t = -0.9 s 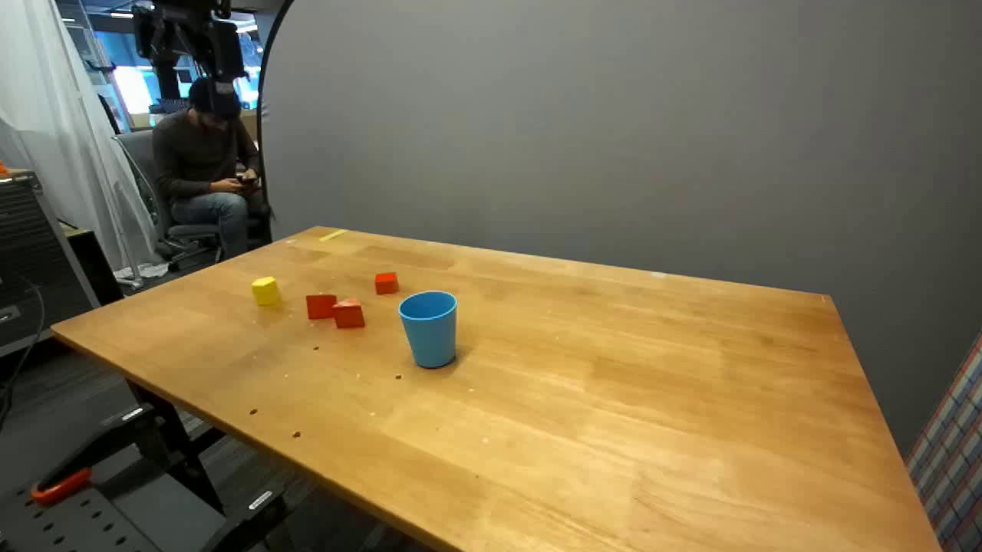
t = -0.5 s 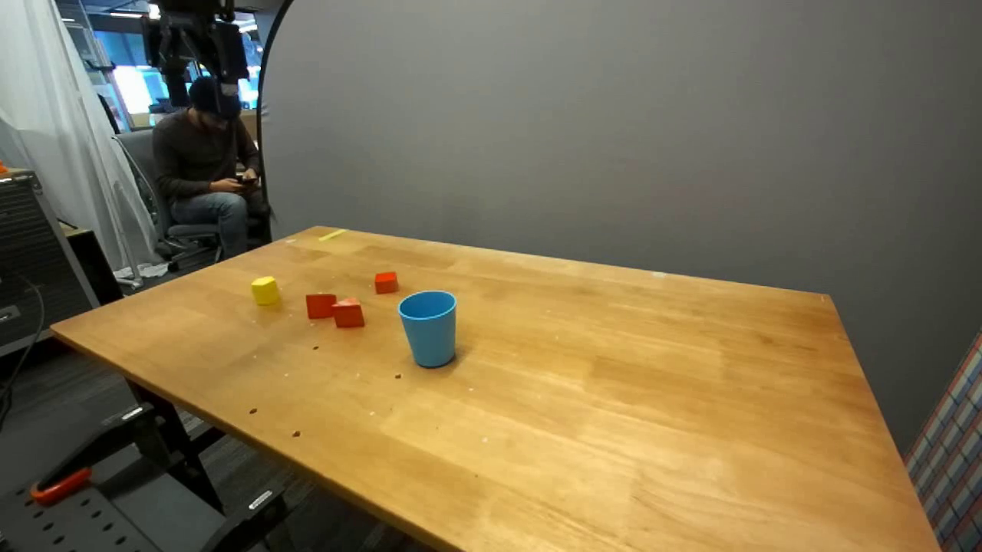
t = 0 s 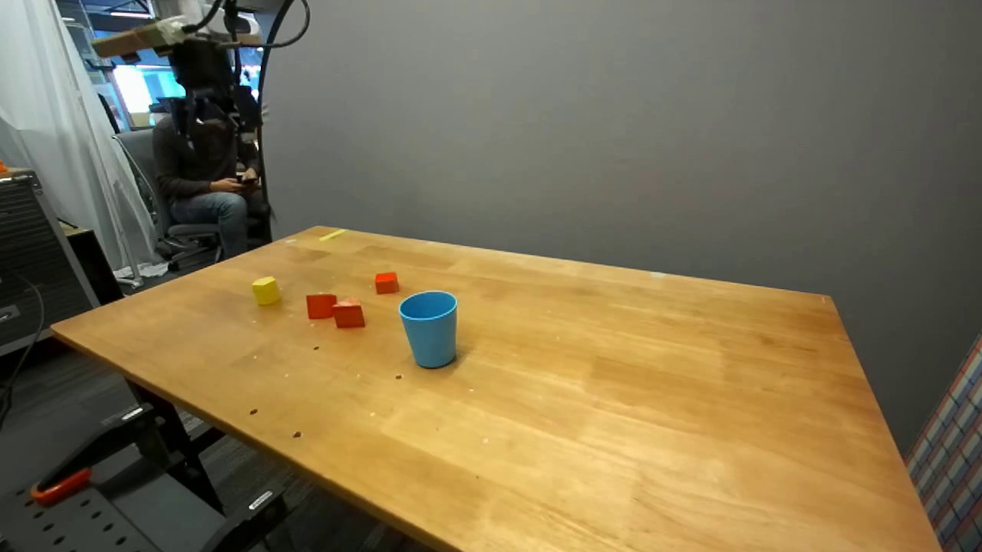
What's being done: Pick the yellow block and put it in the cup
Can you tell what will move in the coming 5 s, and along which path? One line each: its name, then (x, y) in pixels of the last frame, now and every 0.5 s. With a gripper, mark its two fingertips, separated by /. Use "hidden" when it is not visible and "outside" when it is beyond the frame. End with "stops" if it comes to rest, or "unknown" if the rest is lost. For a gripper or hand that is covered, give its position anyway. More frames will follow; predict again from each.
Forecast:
yellow block: (265, 291) (265, 291) (265, 291) (265, 291) (265, 291) (265, 291) (288, 251) (333, 205) (378, 210) (394, 254) (412, 275)
gripper: (250, 159)/(210, 164) (280, 214)/(245, 212) (302, 246)/(271, 241) (284, 276)/(254, 271) (280, 292)/(251, 286) (276, 303)/(261, 300) (292, 269)/(281, 266) (336, 207)/(331, 204) (374, 223)/(378, 217) (384, 273)/(396, 265) (399, 298)/(411, 288)

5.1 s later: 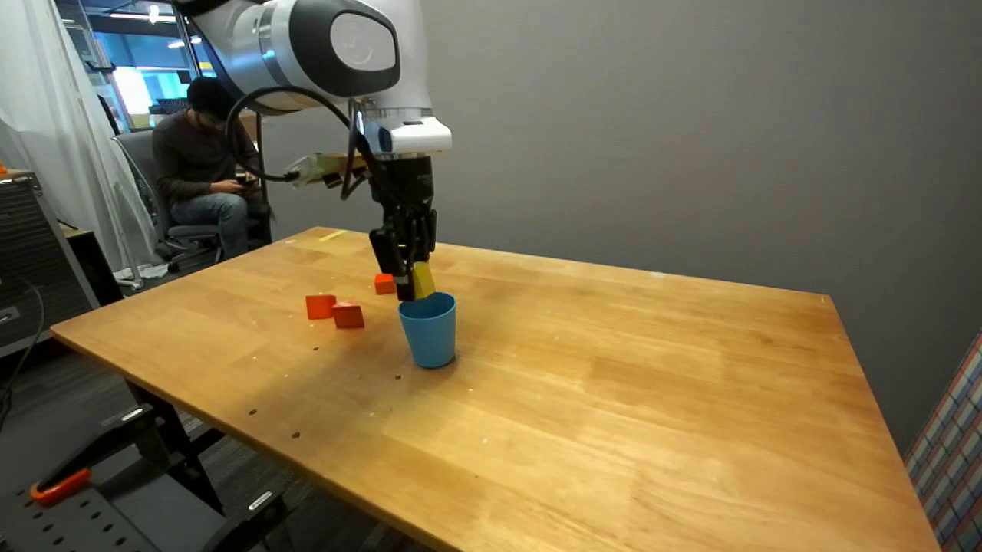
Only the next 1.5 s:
gripper: (408, 300)/(420, 289) (421, 308)/(436, 293) (379, 273)/(397, 248) (275, 179)/(284, 171)

